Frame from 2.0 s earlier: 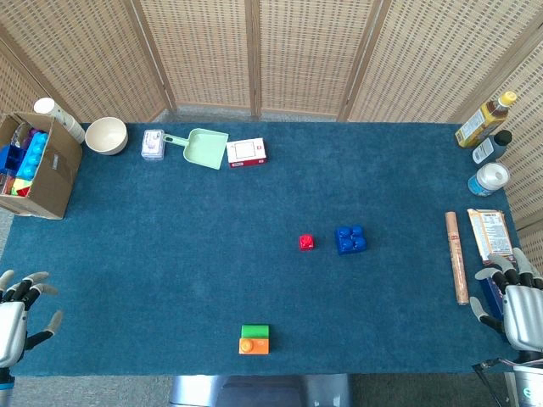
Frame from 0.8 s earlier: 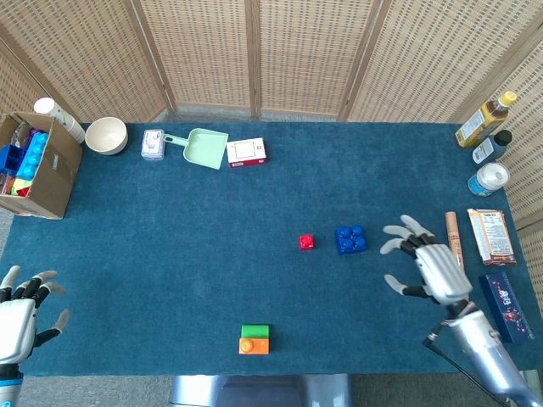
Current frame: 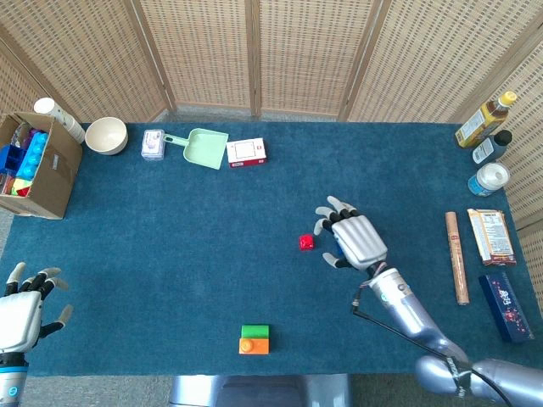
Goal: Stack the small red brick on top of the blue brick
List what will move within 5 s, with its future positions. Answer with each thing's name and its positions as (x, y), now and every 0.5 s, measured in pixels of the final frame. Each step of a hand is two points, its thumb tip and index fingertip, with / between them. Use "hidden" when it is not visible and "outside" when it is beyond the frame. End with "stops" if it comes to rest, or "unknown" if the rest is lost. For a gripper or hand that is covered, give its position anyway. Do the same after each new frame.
small red brick: (306, 242) (306, 242) (306, 242) (306, 242) (306, 242) (306, 242) (306, 243) (303, 243) (311, 239) (326, 240) (340, 236)
left robot hand: (70, 306)/(68, 287) (70, 305)/(68, 287) (68, 306)/(66, 288) (64, 308)/(62, 291) (62, 309)/(59, 292) (61, 310)/(59, 293) (62, 311)/(59, 294) (61, 312)/(59, 294) (62, 312)/(59, 294) (64, 312)/(61, 294) (67, 311)/(64, 293)
right robot hand: (324, 254)/(316, 234) (303, 255)/(295, 232) (301, 255)/(293, 230) (305, 254)/(296, 230) (311, 251)/(303, 231) (310, 251)/(303, 232) (309, 251)/(303, 233) (308, 250)/(302, 232) (317, 246)/(310, 230) (333, 247)/(326, 231) (346, 243)/(339, 227)

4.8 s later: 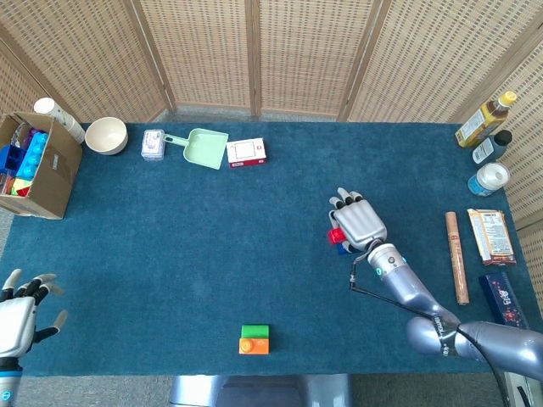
small red brick: (336, 236) (345, 237) stops
right robot hand: (343, 242)/(335, 226) (352, 244)/(344, 228) (357, 246)/(349, 229) (357, 247)/(350, 231) (356, 248)/(349, 232) (355, 249)/(348, 233) (356, 249)/(349, 233) (357, 249)/(349, 233) (356, 249)/(348, 229) (359, 246)/(349, 220) (383, 234)/(379, 207)

